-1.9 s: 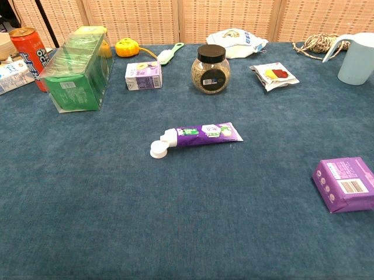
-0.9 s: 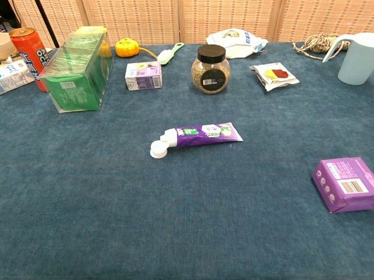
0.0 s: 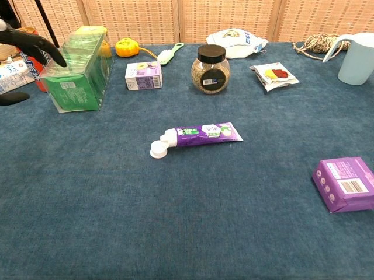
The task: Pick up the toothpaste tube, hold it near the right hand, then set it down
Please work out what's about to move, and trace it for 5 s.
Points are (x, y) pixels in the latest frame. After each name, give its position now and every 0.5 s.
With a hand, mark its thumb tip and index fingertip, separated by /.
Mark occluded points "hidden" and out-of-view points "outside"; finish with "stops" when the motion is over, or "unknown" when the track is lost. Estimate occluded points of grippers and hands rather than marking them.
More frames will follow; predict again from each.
purple toothpaste tube: (198, 136) (198, 136) (198, 136) (198, 136) (198, 136) (198, 136) (193, 126) (192, 122) (192, 121) (189, 123) (171, 121)
left robot hand: (29, 96)/(65, 65) (104, 115)/(133, 89) (150, 129)/(175, 95) (184, 141)/(205, 100) (191, 148)/(207, 106) (193, 149)/(207, 108) (184, 131)/(201, 90) (169, 106)/(181, 66) (170, 125)/(189, 88) (172, 134)/(189, 110) (151, 126)/(166, 109)

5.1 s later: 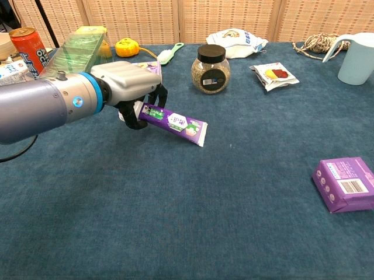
purple toothpaste tube: (166, 121) (127, 104) (114, 92) (140, 97) (179, 138) (181, 141) stops
left robot hand: (146, 124)/(161, 108) (109, 103)/(124, 89) (98, 88)/(112, 77) (136, 99)/(174, 62) (147, 85)/(183, 38) (154, 100)/(177, 76) (176, 128)/(200, 106) (188, 142)/(206, 125) (185, 143)/(198, 131) (183, 144)/(199, 129) (184, 148)/(200, 134)

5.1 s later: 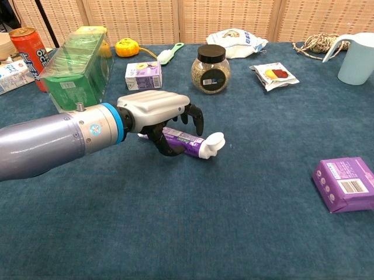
purple toothpaste tube: (182, 142) (182, 143) (178, 145) (166, 136) (152, 119) (123, 90) (115, 60) (140, 56) (167, 57) (180, 50) (188, 55)
left robot hand: (185, 149)/(200, 135) (182, 152)/(197, 137) (179, 154)/(191, 141) (170, 144)/(179, 132) (158, 124)/(165, 114) (131, 95)/(140, 84) (123, 64)/(134, 53) (147, 61)/(159, 50) (174, 62)/(186, 52) (189, 57)/(199, 47) (197, 62)/(208, 51)
right robot hand: outside outside outside outside outside outside outside outside (341, 73)/(318, 26) (317, 75)/(294, 26) (300, 76)/(277, 38)

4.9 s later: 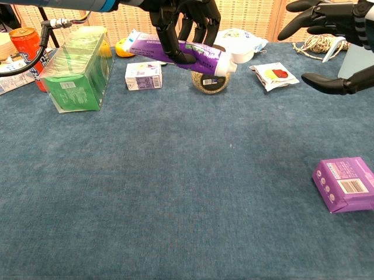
purple toothpaste tube: (187, 53) (194, 60) (199, 61) (199, 56) (201, 46) (197, 41) (190, 37) (186, 38) (184, 37) (185, 32) (191, 34)
left robot hand: (196, 60)/(206, 50) (202, 67)/(213, 56) (208, 67)/(217, 57) (206, 63)/(216, 52) (209, 56)/(218, 45) (209, 50)/(217, 39) (204, 45)/(212, 34) (199, 45)/(207, 33) (197, 42)/(205, 30) (198, 37)/(205, 24) (203, 38)/(210, 24)
right robot hand: (303, 76)/(279, 38) (290, 78)/(266, 39) (276, 84)/(251, 46) (274, 91)/(250, 53) (266, 94)/(242, 57) (269, 93)/(244, 57) (271, 92)/(247, 55) (287, 81)/(268, 33) (313, 58)/(303, 5) (328, 42)/(322, 2) (346, 36)/(330, 0)

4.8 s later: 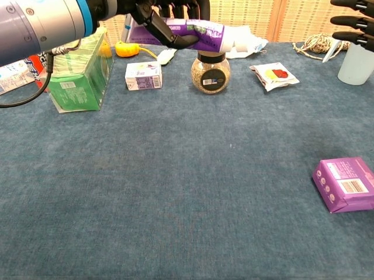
purple toothpaste tube: (185, 34) (199, 33) (217, 26) (239, 23) (261, 24) (270, 26) (274, 31) (272, 34) (271, 34) (262, 37) (254, 41)
left robot hand: (198, 39)/(205, 25) (210, 38)/(217, 23) (229, 31)/(236, 16) (252, 28)/(258, 13) (273, 28)/(279, 13) (282, 31)/(287, 15) (287, 36)/(291, 20) (286, 39)/(290, 22) (285, 37)/(291, 18) (276, 40)/(283, 19) (268, 45)/(275, 25)
right robot hand: (334, 36)/(328, 0) (363, 36)/(332, 0) (373, 24)/(332, 0) (373, 16)/(337, 0) (373, 12)/(334, 0) (372, 10)/(325, 0) (363, 10)/(315, 0) (355, 7)/(307, 0) (353, 1)/(304, 0) (351, 4)/(304, 0) (344, 10)/(297, 0)

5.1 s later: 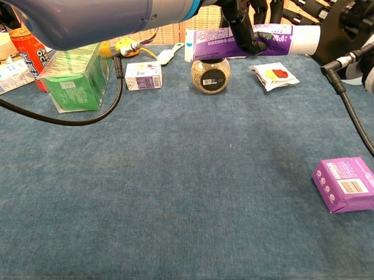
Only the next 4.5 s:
purple toothpaste tube: (252, 42) (258, 45) (257, 46) (195, 62) (153, 97) (163, 144) stops
left robot hand: (266, 47)/(274, 27) (272, 49)/(280, 29) (271, 50)/(279, 28) (209, 64)/(218, 45) (166, 98)/(181, 82) (133, 66)/(163, 30) (55, 40)/(79, 8) outside outside outside
right robot hand: (342, 12)/(295, 0) (339, 12)/(292, 0) (338, 13)/(291, 0) (372, 20)/(323, 0) (373, 23)/(339, 0) (373, 26)/(354, 0) outside outside outside outside

